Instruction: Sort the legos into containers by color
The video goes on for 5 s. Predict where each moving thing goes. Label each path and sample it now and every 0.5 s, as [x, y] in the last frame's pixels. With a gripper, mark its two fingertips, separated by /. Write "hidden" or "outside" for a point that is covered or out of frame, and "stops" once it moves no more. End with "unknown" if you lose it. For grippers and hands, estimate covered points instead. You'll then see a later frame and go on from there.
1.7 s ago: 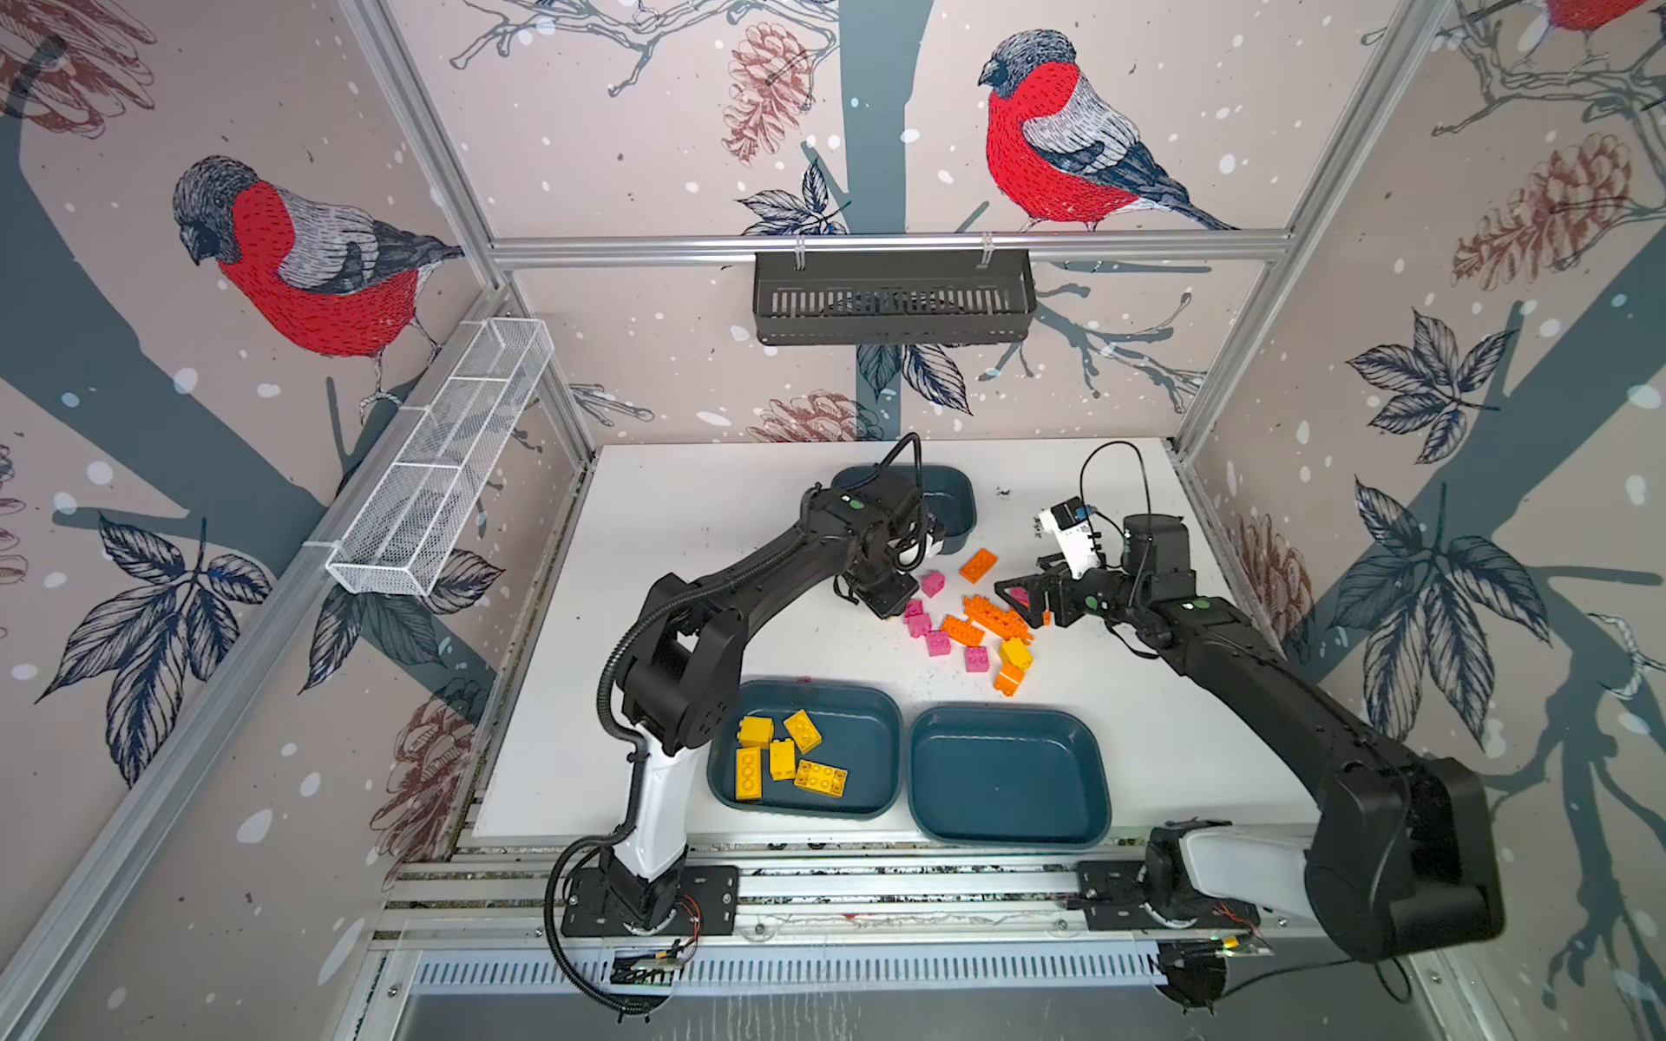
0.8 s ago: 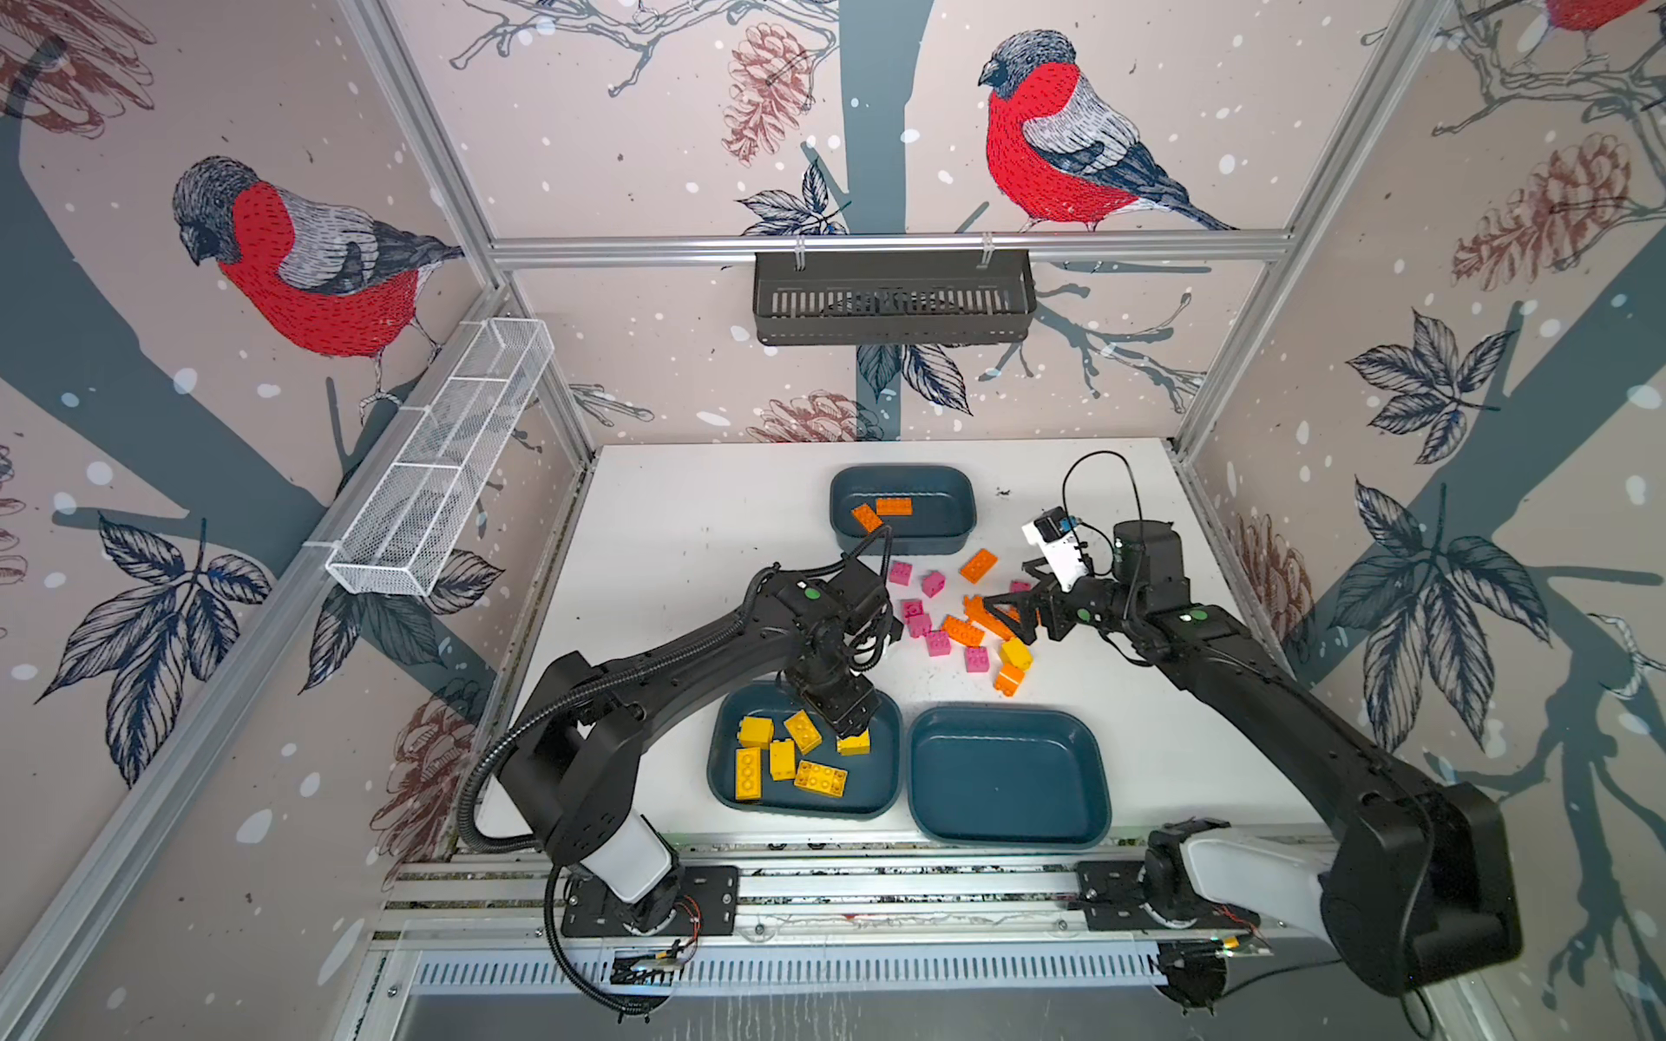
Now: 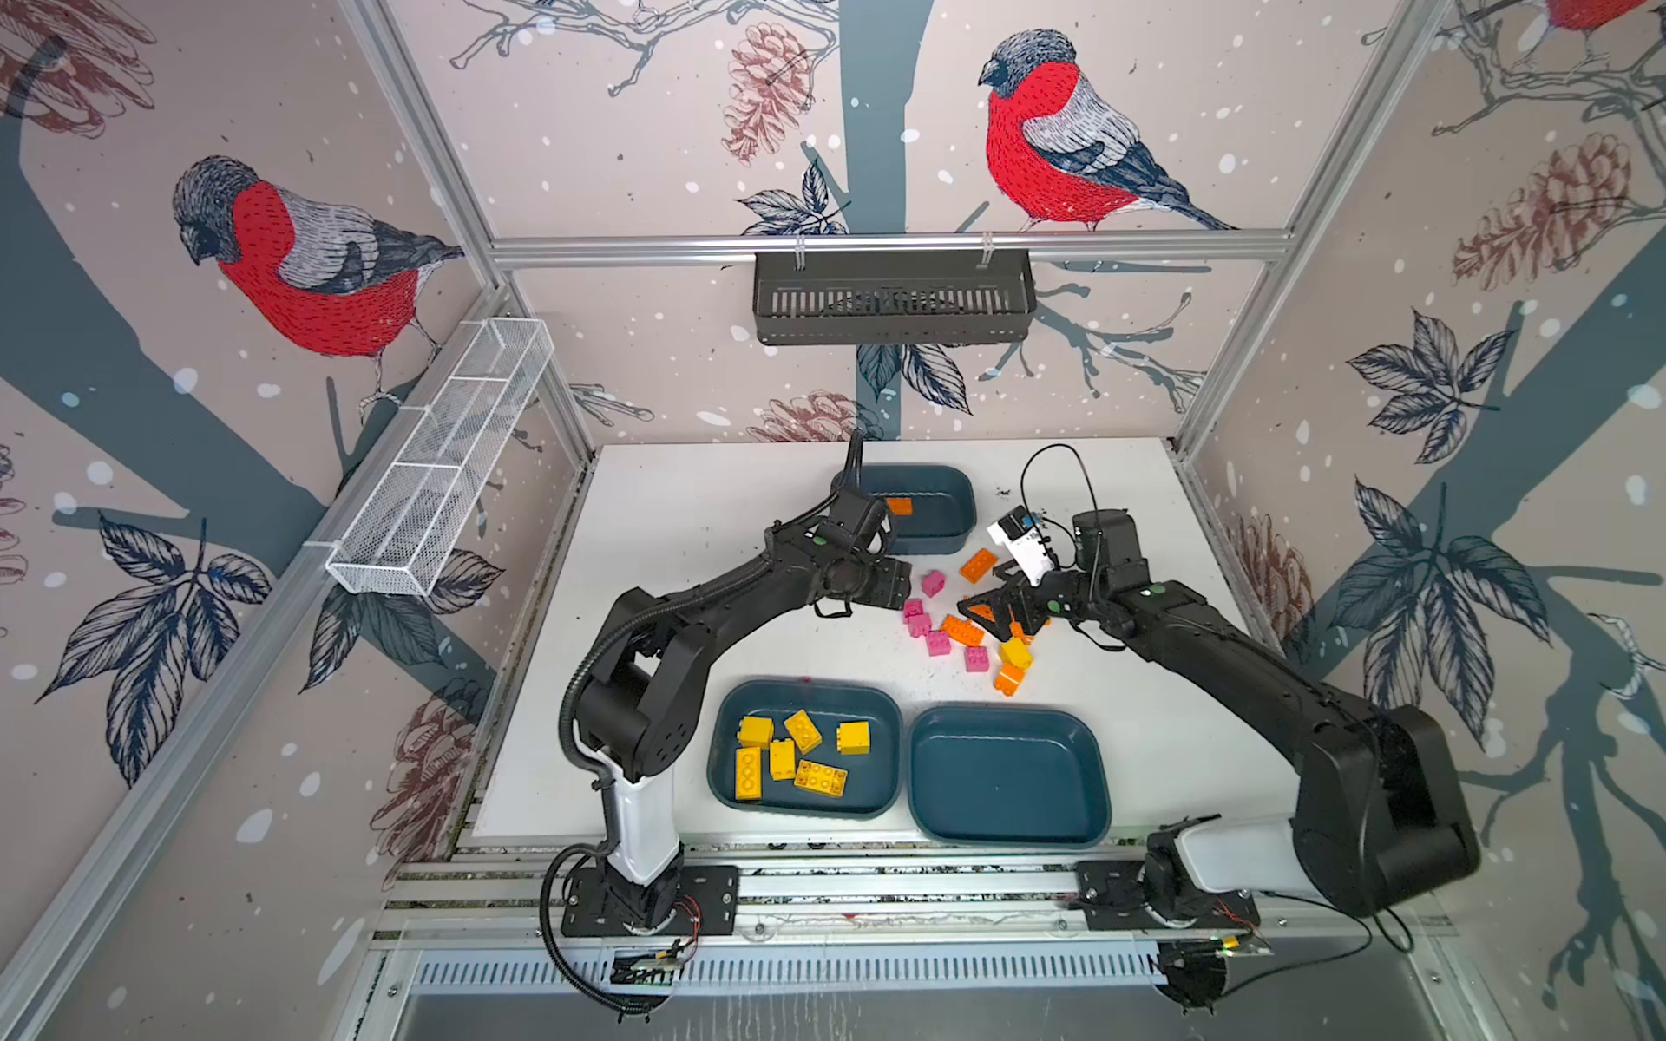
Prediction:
robot's left gripper: [865, 584]/[909, 591] [882, 569]/[920, 573] [890, 572]/[920, 576] [893, 564]/[911, 568] [940, 631]/[956, 644] [938, 736]/[963, 770] [875, 639]/[921, 678] [788, 603]/[840, 622] [758, 609]/[811, 620] stops
robot's right gripper: [960, 607]/[994, 574] [966, 627]/[995, 595] [977, 645]/[1004, 612] [987, 643]/[1017, 609] [999, 632]/[1032, 601] [1002, 638]/[1036, 605] [966, 632]/[994, 595] [911, 615]/[937, 595] [894, 616]/[922, 602] [893, 622]/[910, 612] [899, 601]/[915, 591]

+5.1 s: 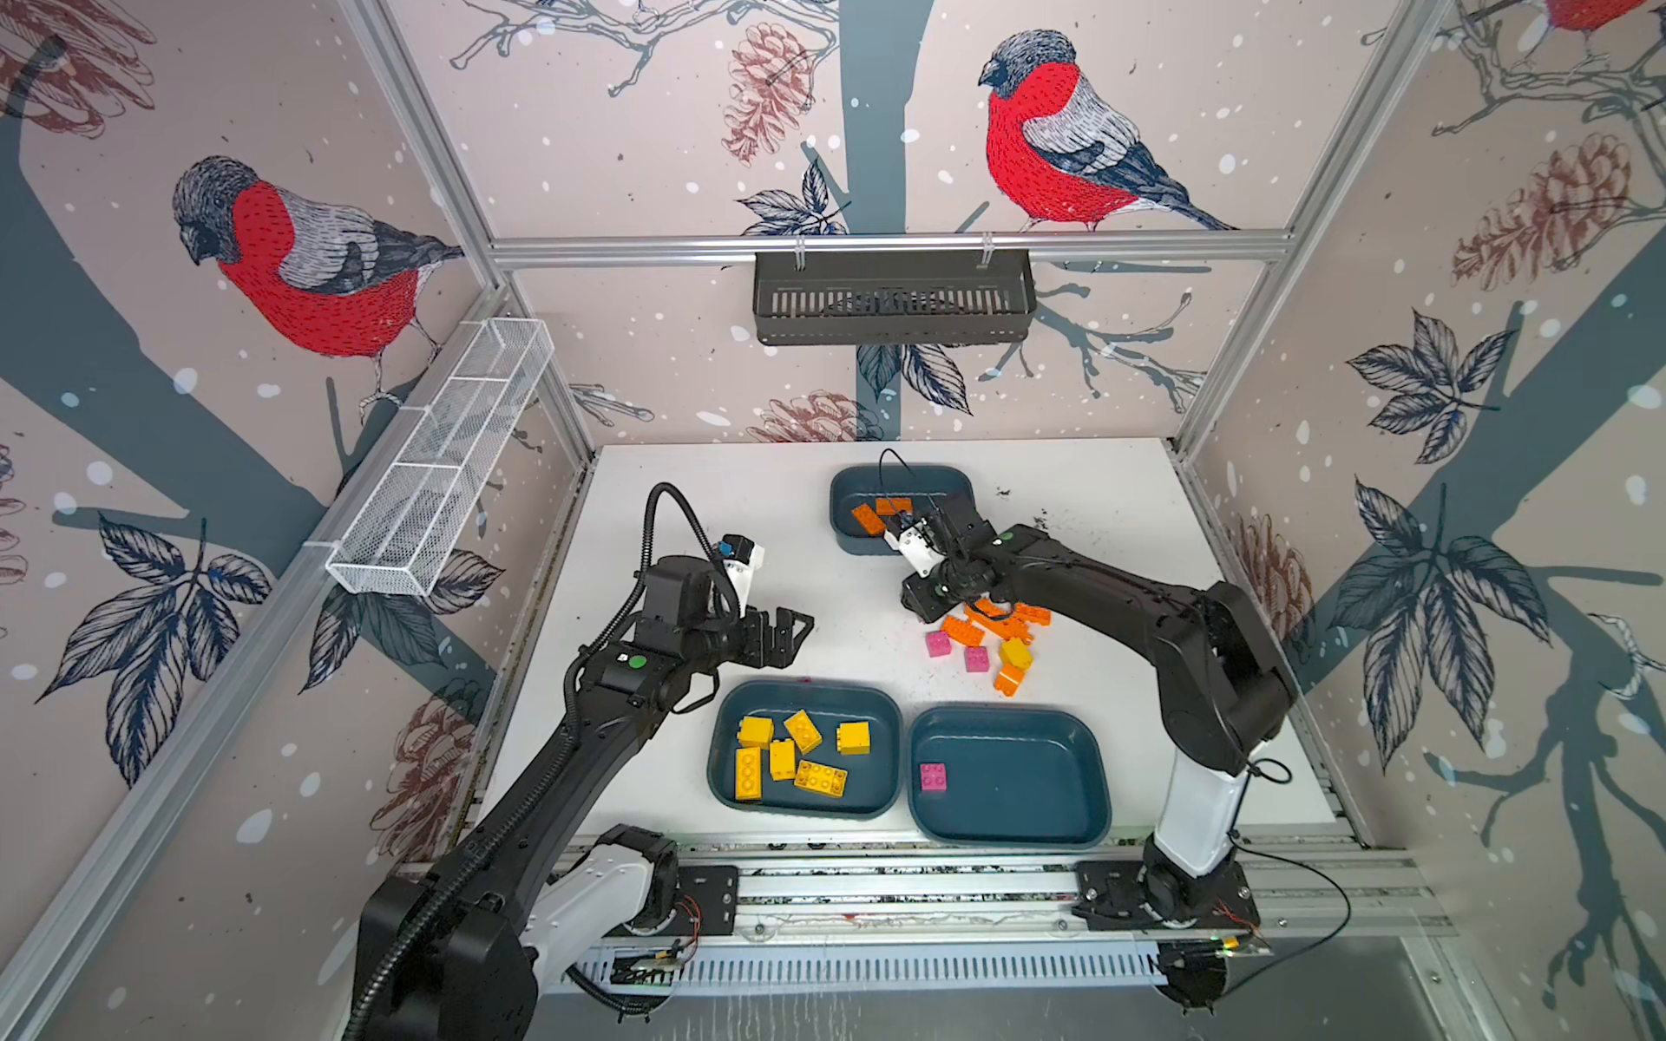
pink lego brick: hidden hidden hidden hidden [924, 630] [942, 690] [963, 765] stops
robot's right gripper: [904, 603]/[920, 592] [916, 611]/[931, 600] [895, 616]/[912, 603] [886, 608]/[906, 591] [894, 592]/[908, 580] [960, 730]/[965, 709] [950, 748]/[956, 696] [931, 635]/[956, 606] [905, 634]/[932, 617] [886, 651]/[909, 634] [898, 655]/[918, 639]

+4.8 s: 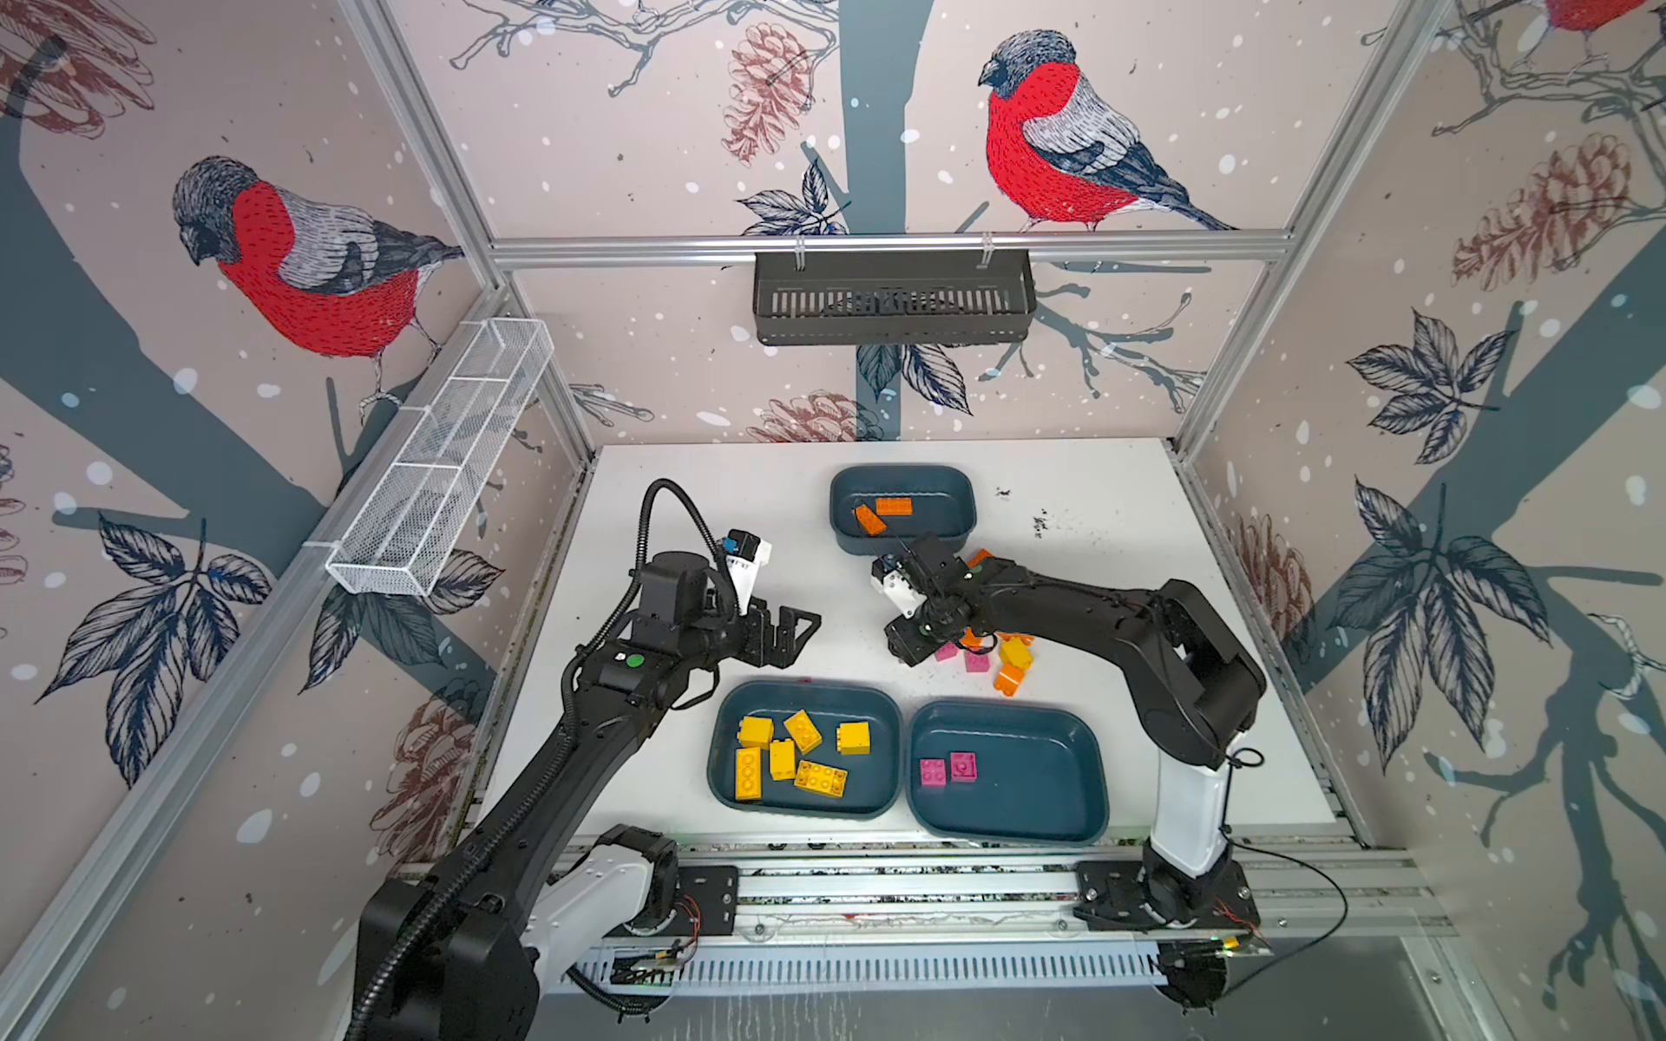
pink lego brick: hidden hidden [929, 638] [938, 729] [950, 743] [961, 739] [961, 739] [961, 739] [961, 739] hidden [963, 739]
pink lego brick: [945, 648] hidden hidden [945, 648] hidden hidden hidden hidden [955, 730] [933, 746] [940, 739]
robot's right gripper: [892, 651]/[916, 632] [909, 651]/[920, 643] [929, 649]/[939, 637] [954, 753]/[957, 726] [945, 660]/[967, 628] [937, 662]/[964, 644] [921, 659]/[941, 644] [935, 628]/[950, 615] [958, 755]/[961, 732] [948, 683]/[968, 637] [940, 607]/[979, 591]

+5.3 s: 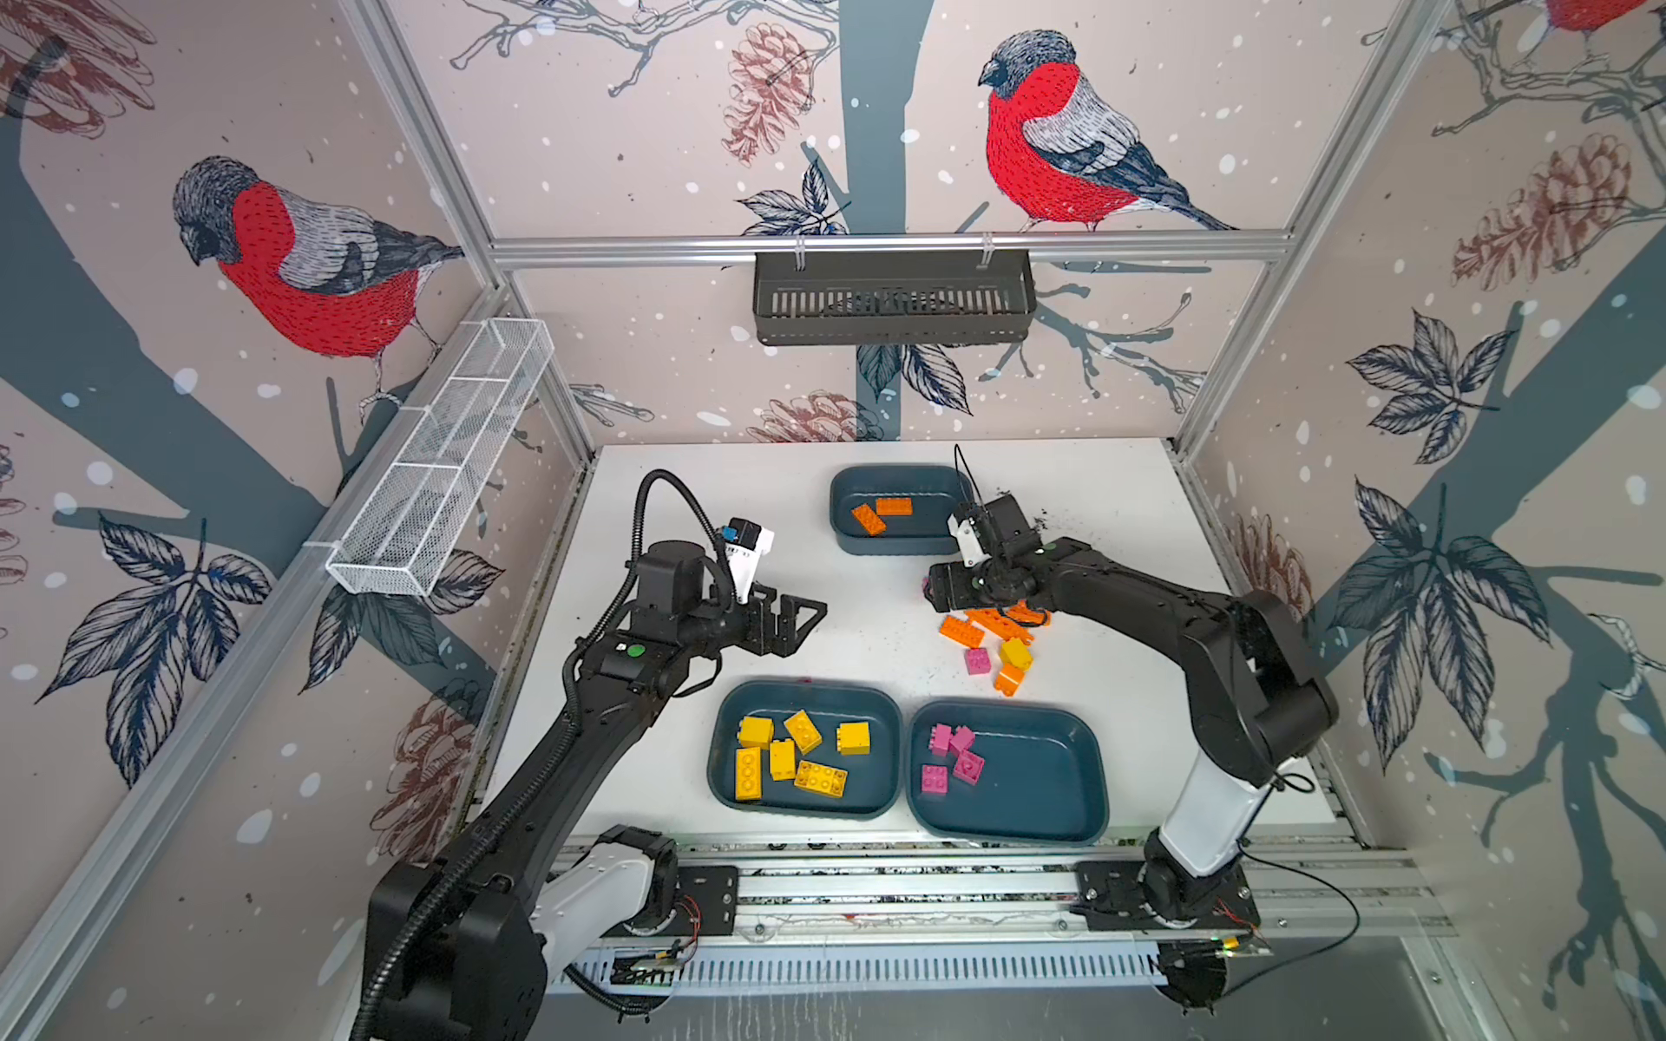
robot's right gripper: [926, 592]/[972, 588] [919, 574]/[960, 580] [908, 578]/[939, 582] [898, 572]/[921, 572] [909, 578]/[921, 577] [932, 586]/[946, 579] [977, 709]/[983, 693] [982, 722]/[995, 673] [942, 648]/[963, 618] [948, 652]/[966, 625] [953, 639]/[962, 625]

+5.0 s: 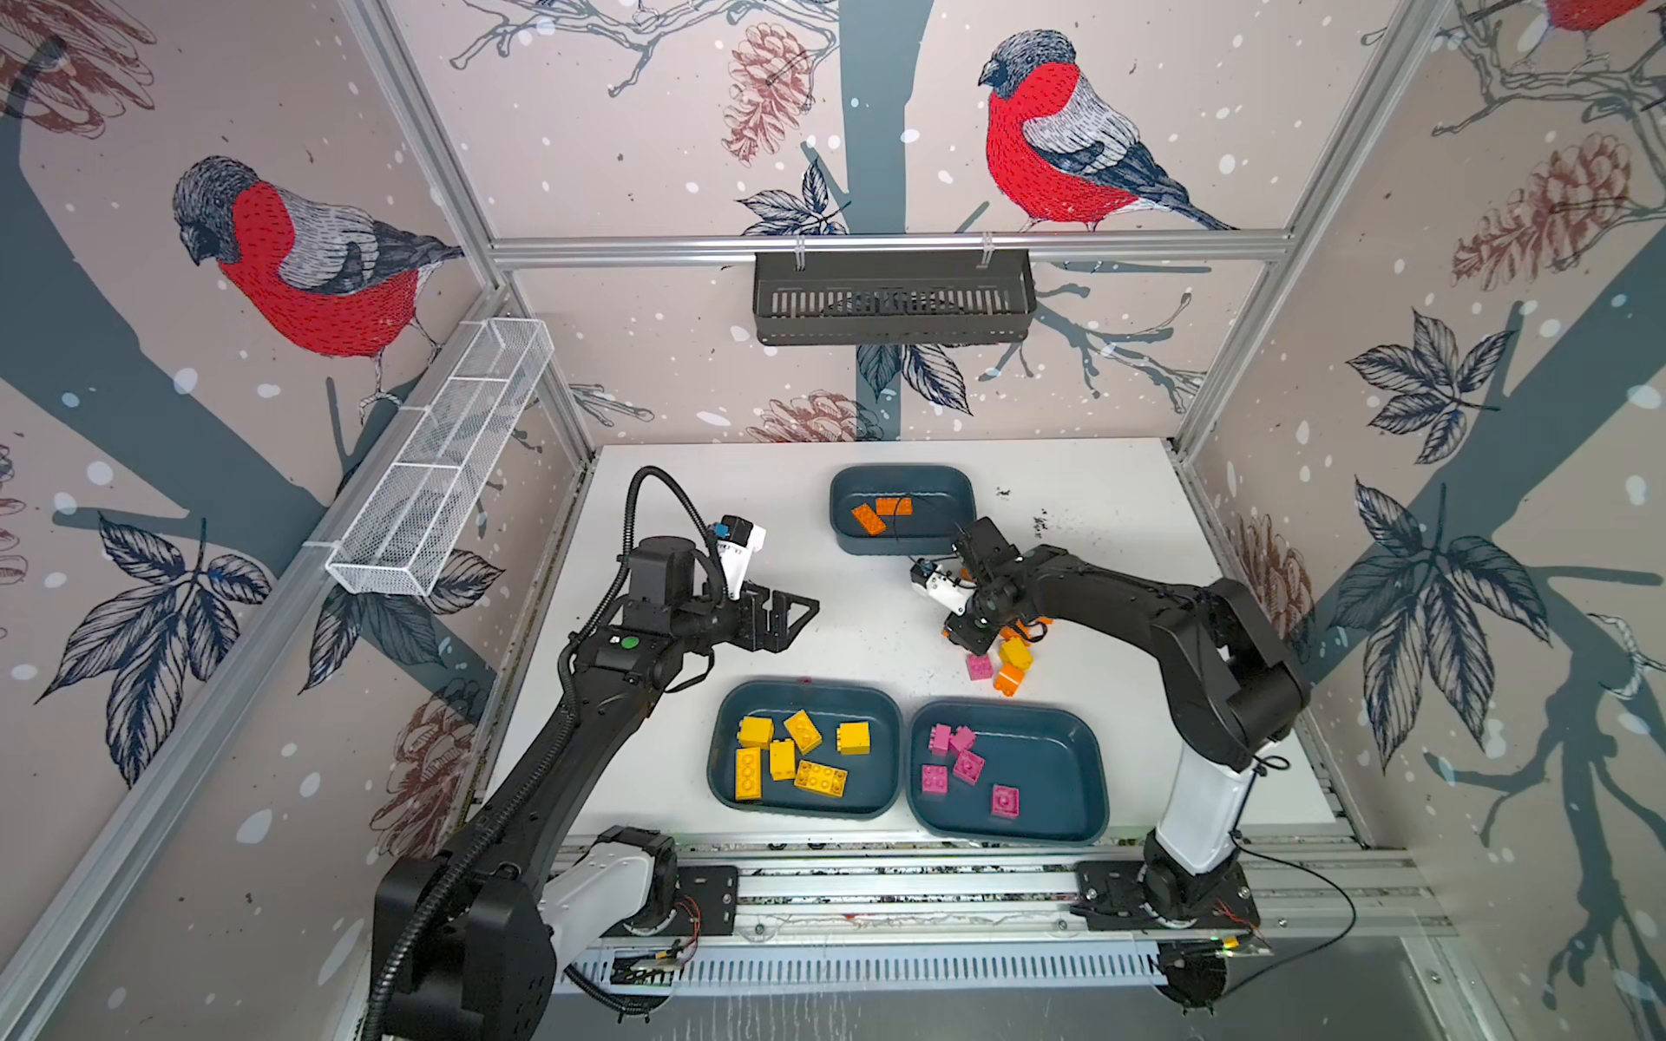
orange lego brick: [961, 630] [978, 612] [963, 535] [927, 486] [929, 507] stops
orange lego brick: hidden [976, 565] [976, 565] [976, 565] [976, 565] [976, 565] [979, 567] [988, 577] [990, 578] [993, 569] [989, 534]
robot's right gripper: [953, 639]/[962, 625] [988, 633]/[999, 617] [957, 542]/[969, 528] [922, 493]/[935, 482] [944, 500]/[979, 487] [992, 552]/[1030, 566] [978, 556]/[1000, 567] [994, 575]/[1011, 580] [980, 558]/[1014, 570] [983, 568]/[1004, 572] [975, 505]/[993, 508]

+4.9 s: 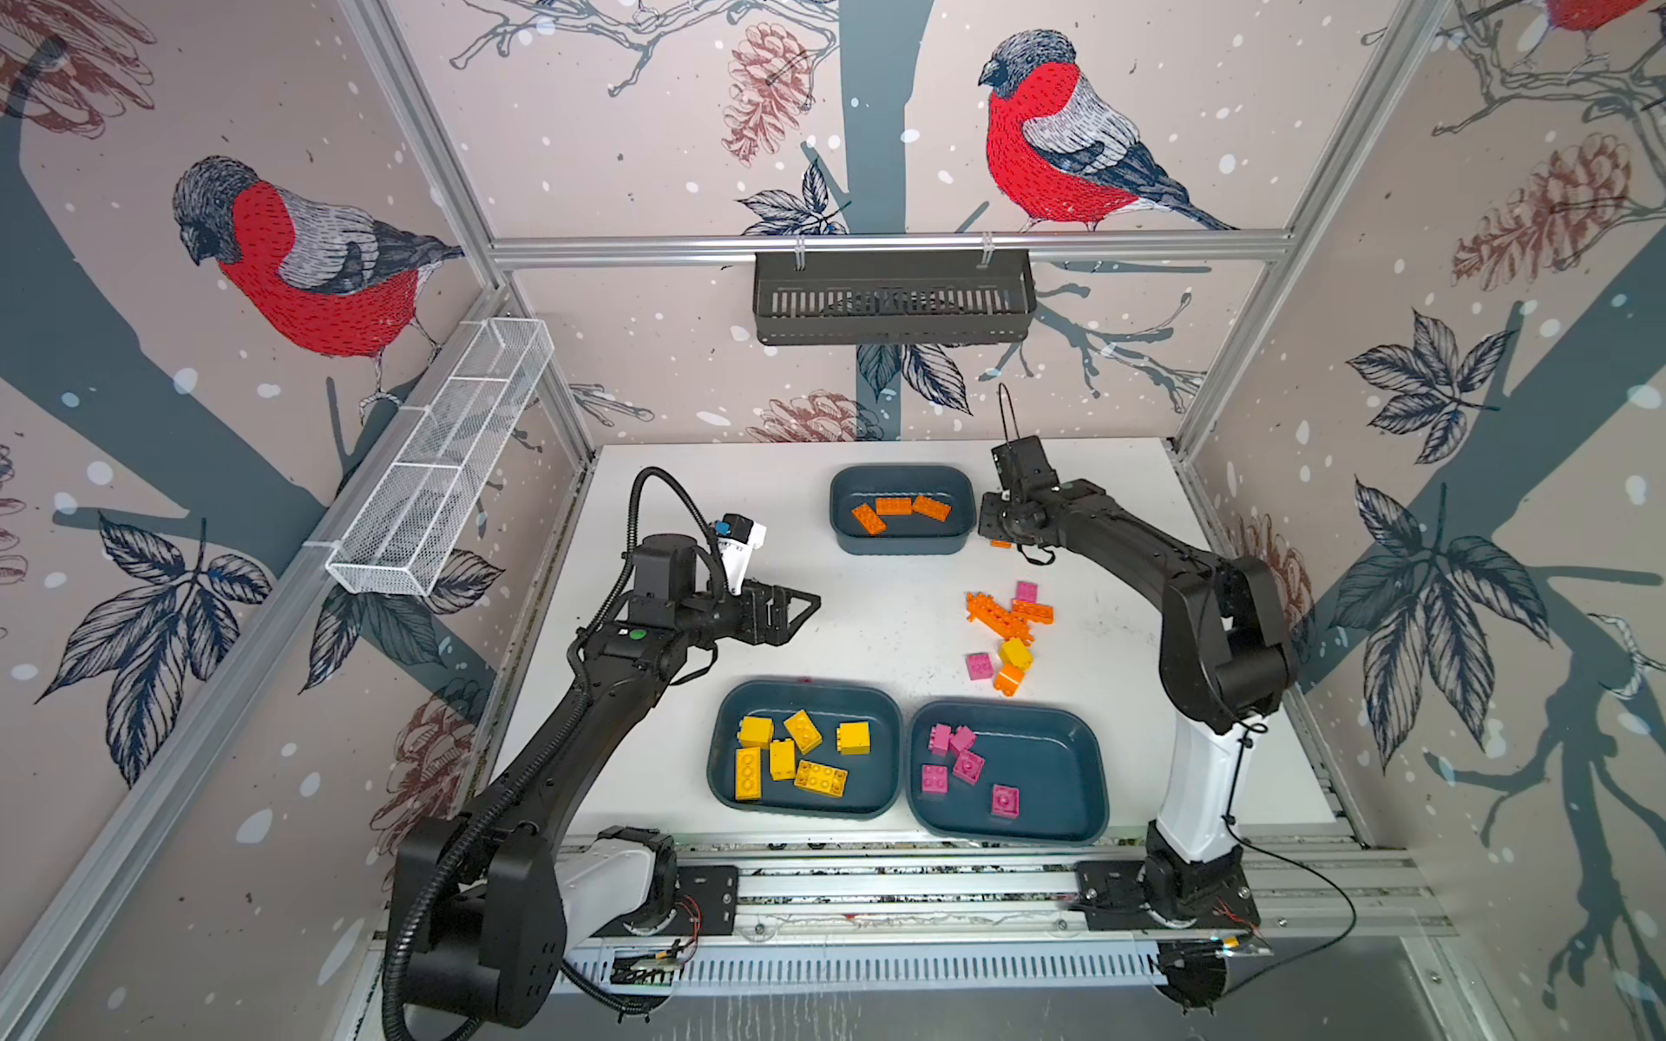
orange lego brick: [1000, 536] [949, 524] stops
large orange lego piece: [997, 617] [997, 617] [997, 617] [997, 617] [993, 622] [957, 557] [916, 505] [905, 507] stops
robot's right gripper: [989, 521]/[1007, 523] [919, 491]/[941, 493] [960, 528]/[1000, 518] [974, 620]/[1001, 597] [988, 635]/[1001, 621] [959, 569]/[973, 556] [911, 499]/[923, 485] [927, 521]/[954, 491] [1008, 593]/[1051, 584] [1013, 595]/[1052, 604] [1013, 587]/[1035, 590]

